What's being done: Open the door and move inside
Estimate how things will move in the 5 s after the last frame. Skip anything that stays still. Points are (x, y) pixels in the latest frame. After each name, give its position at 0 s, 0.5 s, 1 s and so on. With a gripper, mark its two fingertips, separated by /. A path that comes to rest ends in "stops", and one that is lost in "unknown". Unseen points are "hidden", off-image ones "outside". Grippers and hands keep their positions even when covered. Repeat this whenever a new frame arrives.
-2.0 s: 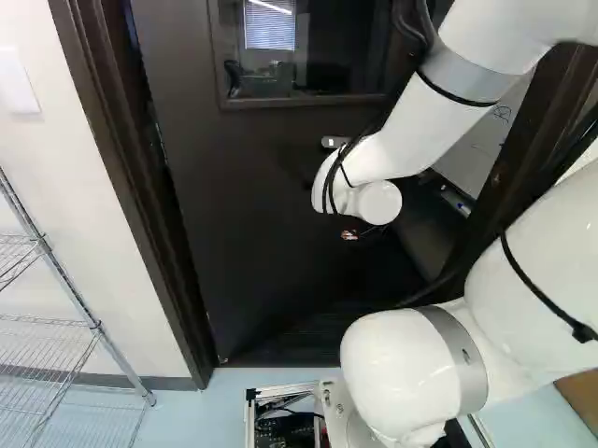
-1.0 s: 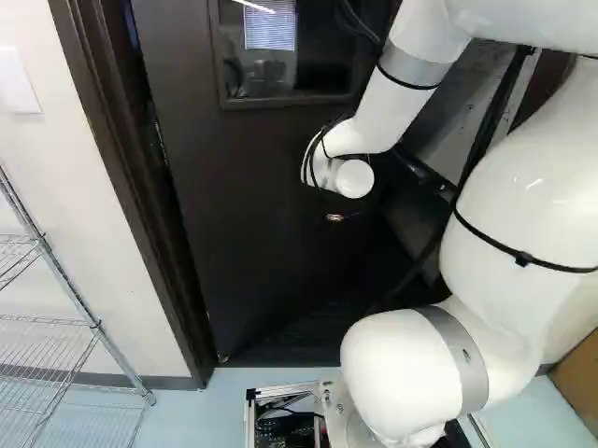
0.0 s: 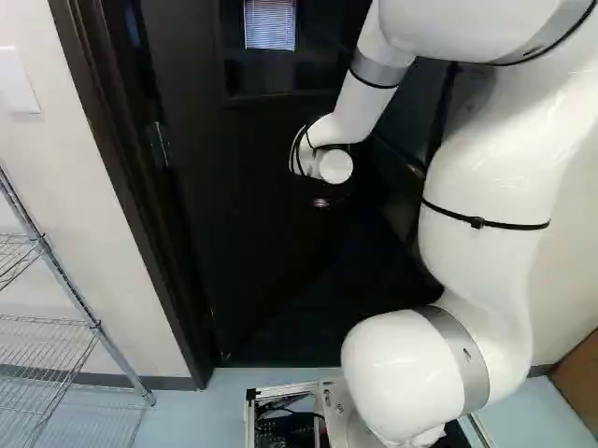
dark door with window: (251, 144) (244, 143) (236, 143) (229, 143) (221, 143) (211, 143) (203, 144) (193, 145) (190, 145) stops
robot's right gripper: (302, 163)/(335, 171) (293, 159)/(325, 166) (284, 156)/(315, 162) (273, 153)/(303, 158) (261, 152)/(291, 155) (248, 151)/(277, 151) (235, 150)/(264, 148) (226, 149)/(254, 146) (224, 149)/(253, 146) (220, 151)/(248, 145) (215, 154)/(243, 145)

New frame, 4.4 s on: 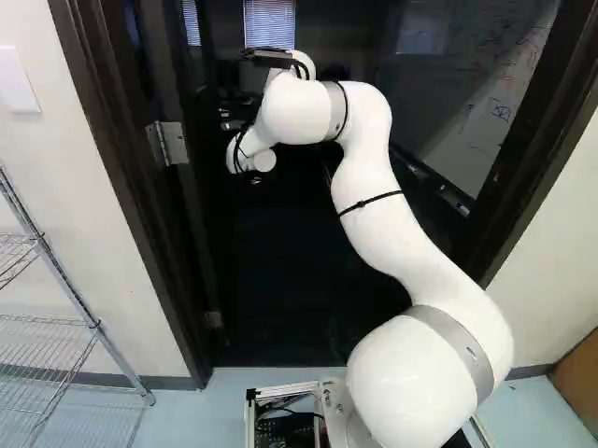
robot's right gripper: (221, 151)/(249, 146) (216, 153)/(244, 145) (212, 157)/(238, 145) (208, 161)/(233, 146) (207, 162)/(231, 146) (213, 162)/(236, 146) (224, 163)/(248, 148) (234, 165)/(259, 150) (244, 166)/(271, 153) (255, 168)/(284, 157) (267, 169)/(298, 161)

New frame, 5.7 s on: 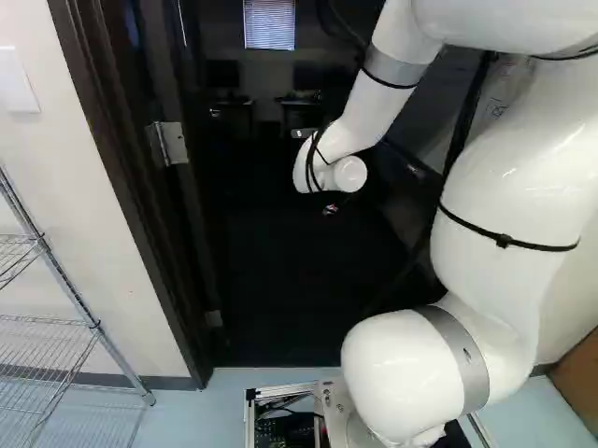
dark door with window: (182, 147) (182, 147) (182, 147) (182, 147) (179, 150) (176, 153) (170, 157) (161, 163) (144, 174) (127, 190) (109, 207)
robot's right gripper: (285, 173)/(319, 169) (299, 175)/(334, 174) stops

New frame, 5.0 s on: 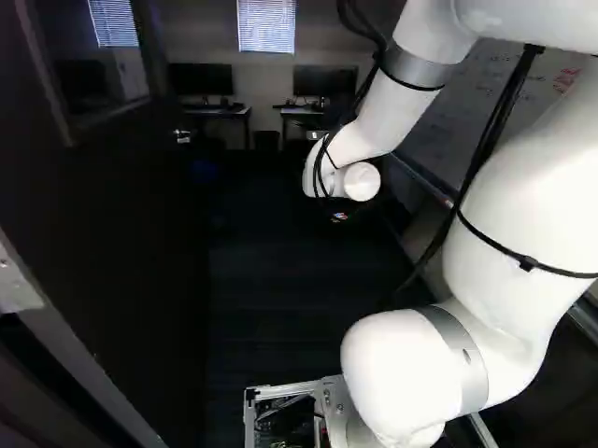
dark door with window: (109, 207) (100, 221) (91, 235) (82, 248) (70, 280) (58, 313) (49, 373) (30, 420) hidden hidden hidden

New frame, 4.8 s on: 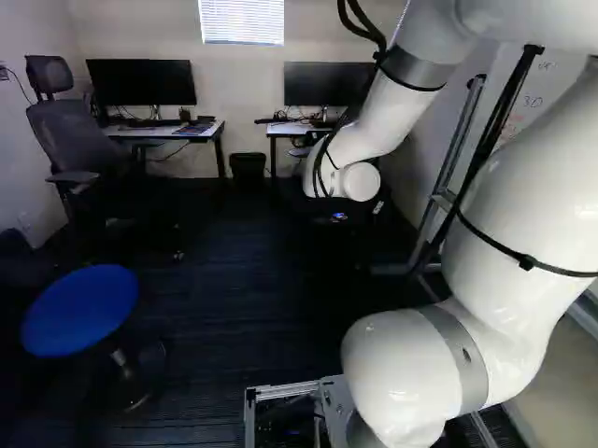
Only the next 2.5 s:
robot's right gripper: (299, 175)/(335, 175) (300, 176)/(336, 176) (302, 182)/(339, 181) (306, 192)/(345, 191) (309, 200)/(349, 198) (309, 203)/(350, 201)

